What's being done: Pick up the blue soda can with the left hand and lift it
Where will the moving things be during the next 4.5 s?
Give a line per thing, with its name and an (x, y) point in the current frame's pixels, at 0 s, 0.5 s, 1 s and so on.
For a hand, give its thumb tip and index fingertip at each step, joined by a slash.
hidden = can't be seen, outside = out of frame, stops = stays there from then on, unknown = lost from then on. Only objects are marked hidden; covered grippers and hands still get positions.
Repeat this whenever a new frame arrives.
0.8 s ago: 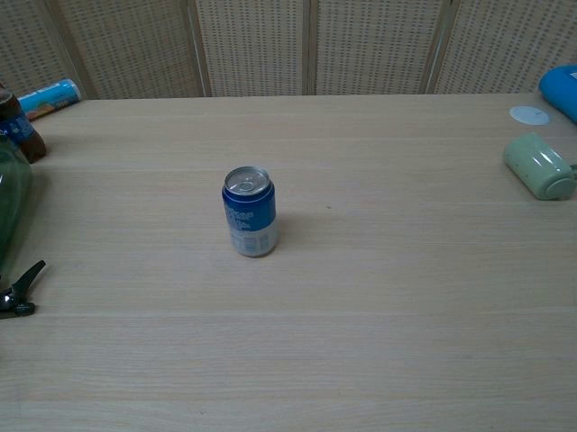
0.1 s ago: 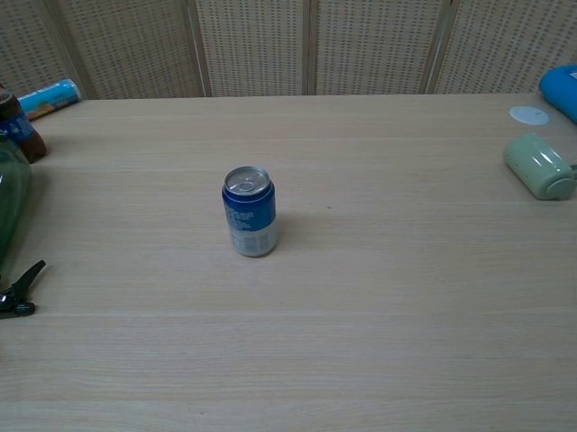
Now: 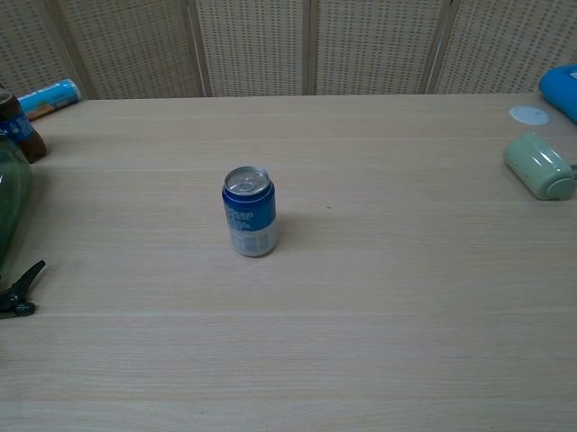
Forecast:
blue soda can: (250, 212) (250, 212) (250, 212) (250, 212) (250, 212) (251, 209) (250, 201) (248, 179) (258, 130) (280, 44)
five-fingered robot hand: outside (30, 208)/(51, 118) (123, 217)/(151, 139) (182, 221)/(207, 145) (227, 228)/(246, 153) (262, 225)/(273, 150) (273, 214)/(276, 165) (273, 192)/(273, 161) (285, 146)/(284, 112) (309, 58)/(306, 20)

